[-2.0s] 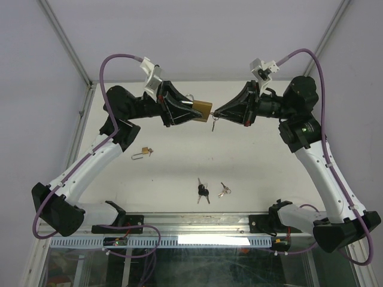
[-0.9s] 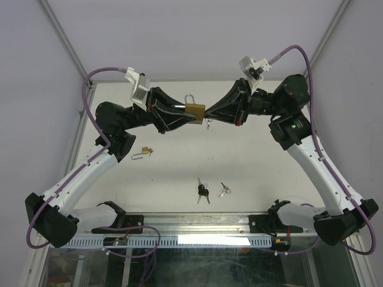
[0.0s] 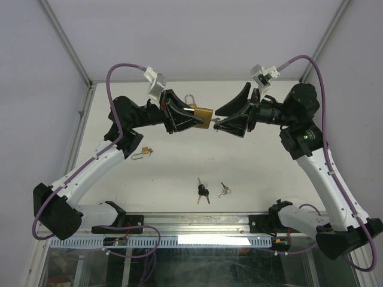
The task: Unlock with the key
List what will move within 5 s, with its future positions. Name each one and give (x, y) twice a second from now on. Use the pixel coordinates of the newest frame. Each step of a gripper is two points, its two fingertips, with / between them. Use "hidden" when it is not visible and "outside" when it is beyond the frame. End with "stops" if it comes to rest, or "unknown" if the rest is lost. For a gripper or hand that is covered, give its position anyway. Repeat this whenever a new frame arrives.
large brass padlock: (197, 116) (196, 116) (196, 116) (196, 115) (193, 116) (195, 120) (199, 122) (199, 120) (201, 119) (201, 125) (201, 129)
silver keys on ring: (217, 123) (216, 124) (215, 125) (214, 126) (212, 126) (213, 132) (215, 132) hidden hidden hidden hidden
robot's left gripper: (205, 116)/(205, 119) (205, 116)/(204, 119) (204, 117)/(204, 121) (205, 116)/(205, 120) (202, 116)/(202, 120) (202, 120)/(202, 124) (206, 123)/(206, 126) (206, 121)/(206, 124) (192, 107)/(192, 131) (190, 108)/(190, 127) (191, 111)/(189, 135)
robot's right gripper: (214, 124)/(215, 112) (213, 127)/(213, 120) (212, 124)/(212, 124) (208, 121)/(208, 121) (206, 121)/(206, 121) (208, 131)/(206, 123) (199, 145)/(201, 130) (196, 133)/(197, 130) (201, 133)/(201, 130) (202, 139)/(202, 136) (201, 139)/(201, 136)

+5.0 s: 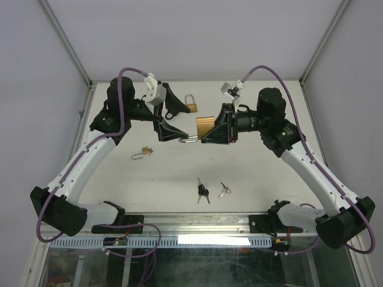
large brass padlock: (201, 130) (200, 123) (198, 123) (187, 137) (174, 154) (169, 157) stops
silver keys on ring: hidden hidden hidden (196, 149) (189, 157) hidden hidden (182, 146) stops
black padlock: (173, 111) hidden (173, 111) (173, 111) (173, 111) (173, 111) (173, 111) (173, 111) (173, 111) (174, 113) (178, 119)
robot's left gripper: (191, 111)/(189, 135) (198, 119)/(195, 140) (196, 127)/(197, 134) (188, 143)/(188, 143) (162, 151)/(170, 157) (153, 145)/(164, 151) (149, 133)/(162, 140) (161, 101)/(176, 109) (166, 105)/(180, 114) (172, 110)/(178, 114) (177, 119)/(181, 124)
robot's right gripper: (201, 138)/(201, 136) (200, 132)/(201, 129) (198, 131)/(198, 128) (190, 140)/(190, 139) (177, 162)/(179, 162) (171, 161)/(174, 162) (178, 152)/(189, 153) (194, 137)/(208, 136) (199, 143)/(214, 140) (200, 143)/(215, 141) (207, 140)/(217, 127)

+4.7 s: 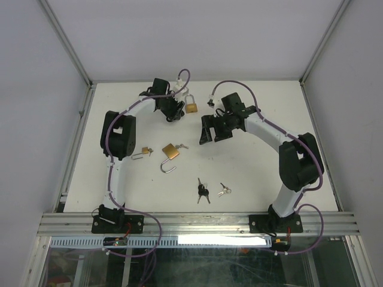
black padlock: (175, 115) (180, 123) (183, 134) (186, 145) (189, 153) (192, 147) (198, 129) (195, 129) (196, 127) (195, 117) (195, 100)
robot's left gripper: (175, 113)/(180, 118) (183, 122)/(184, 128) (189, 140)/(185, 147) (194, 149)/(188, 159) (195, 151)/(188, 161) (191, 132)/(182, 156) (187, 124)/(187, 148) (192, 132)/(192, 133) (189, 127)/(189, 128) (194, 117)/(194, 119) (188, 93)/(188, 94)
robot's right gripper: (201, 143)/(214, 140) (208, 142)/(212, 117) (193, 147)/(189, 127) (192, 159)/(185, 142) (191, 156)/(187, 148) (193, 152)/(192, 144) (196, 131)/(199, 124) (193, 133)/(195, 126) (202, 136)/(211, 108) (213, 89)/(229, 81) (203, 90)/(211, 96)

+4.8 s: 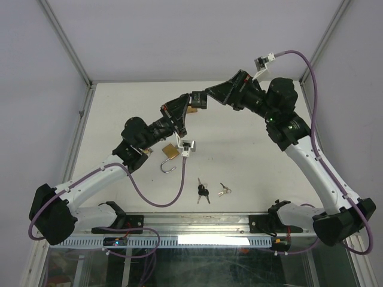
black padlock: (196, 100) (195, 100) (194, 100) (198, 118) (197, 122) (194, 128) (184, 150) (180, 171) (177, 184) (181, 177) (181, 175)
robot's left gripper: (190, 96)/(190, 97) (187, 92)/(187, 93) (185, 90)/(188, 99) (187, 101)/(191, 130) (192, 123)/(192, 128) (191, 124)/(191, 125) (178, 149)/(178, 151) (174, 171)/(174, 172) (172, 181)/(172, 182) (176, 175)/(175, 176) (176, 171)/(173, 175)
robot's right gripper: (206, 90)/(217, 94) (196, 96)/(200, 99) (193, 101)/(196, 101) (202, 126)/(203, 119) (199, 126)/(200, 118) (197, 133)/(201, 110) (204, 136)/(212, 111) (204, 143)/(212, 121) (203, 151)/(209, 130) stops

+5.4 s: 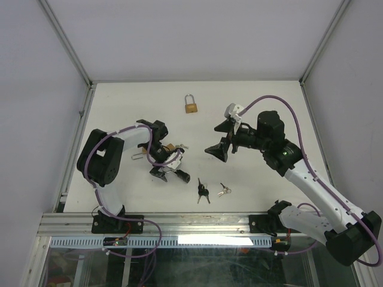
black-headed keys: (203, 191) (203, 191) (203, 191) (203, 191) (206, 190) (201, 179) (197, 163) (197, 162) (196, 159) (199, 153) (201, 151)
robot's left gripper: (181, 166)/(168, 182) (176, 149)/(167, 170) (171, 132)/(174, 156) (171, 130)/(175, 154) (172, 130)/(175, 154) (180, 138)/(179, 155) (190, 153)/(187, 163) (190, 157)/(190, 158) (189, 153)/(188, 153) (192, 143)/(192, 144) (195, 144)/(195, 145)
robot's right gripper: (205, 149)/(214, 129) (212, 160)/(223, 158) (200, 185)/(213, 181) (200, 187)/(208, 184) (202, 184)/(202, 184) (197, 172)/(197, 172) (192, 156)/(193, 155) (192, 156)/(192, 156) (196, 156)/(206, 136) (196, 142)/(200, 128) (198, 148)/(200, 136)

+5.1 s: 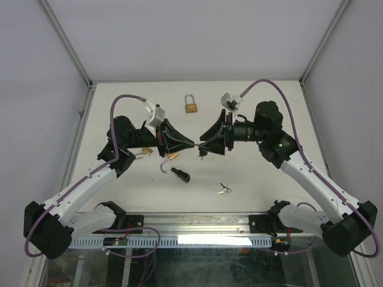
black padlock: (181, 175) (181, 175) (181, 175) (181, 175) (181, 175) (181, 175) (181, 176) (179, 163) (180, 159) stops
black-headed keys: (202, 151) (203, 151) (205, 150) (203, 151) (214, 151) (216, 156) (217, 157) (209, 159) (203, 163) stops
robot's left gripper: (195, 144)/(195, 144) (195, 143)/(195, 144) (194, 143)/(194, 143) (194, 140)/(194, 148) (185, 151)/(181, 173) (186, 167)/(175, 185) (184, 177)/(182, 179) (183, 159)/(181, 163) stops
robot's right gripper: (199, 147)/(200, 138) (199, 145)/(199, 139) (200, 145)/(200, 141) (201, 145)/(201, 144) (212, 146)/(212, 145) (214, 151)/(214, 151) (214, 151)/(214, 151) (207, 160)/(207, 160) (200, 164)/(200, 164) (198, 159)/(198, 159) (198, 162)/(198, 162)

